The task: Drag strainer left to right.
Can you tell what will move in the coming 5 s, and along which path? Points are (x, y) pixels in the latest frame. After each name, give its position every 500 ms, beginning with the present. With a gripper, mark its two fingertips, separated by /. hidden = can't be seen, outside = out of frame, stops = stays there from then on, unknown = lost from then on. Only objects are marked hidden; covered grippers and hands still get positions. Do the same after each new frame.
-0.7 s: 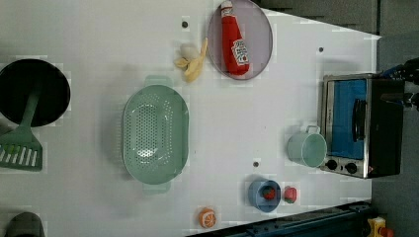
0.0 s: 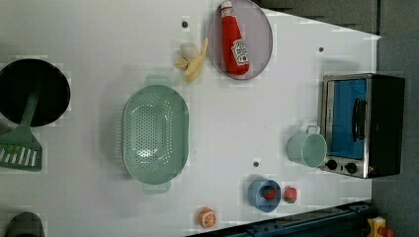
green oval strainer: (155, 134) (155, 134) (155, 134) (155, 134) (165, 134) (172, 132) (176, 130) (185, 129) (202, 126) (219, 124) (241, 122)
black robot gripper: outside outside (178, 143)/(194, 179) (174, 130)/(186, 164) (175, 115)/(180, 147) (177, 113)/(182, 144) (179, 115)/(184, 145) (191, 109)/(193, 140) (208, 108)/(210, 137) (226, 106)/(228, 135) (247, 105)/(250, 133)

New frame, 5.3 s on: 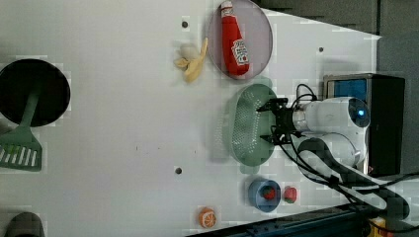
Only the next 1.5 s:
green oval strainer: (253, 125) (265, 127) (275, 125) (280, 124)
black robot gripper: (257, 110)/(260, 137) (267, 109)/(271, 136) (276, 110)/(279, 135) (281, 110)/(283, 135)

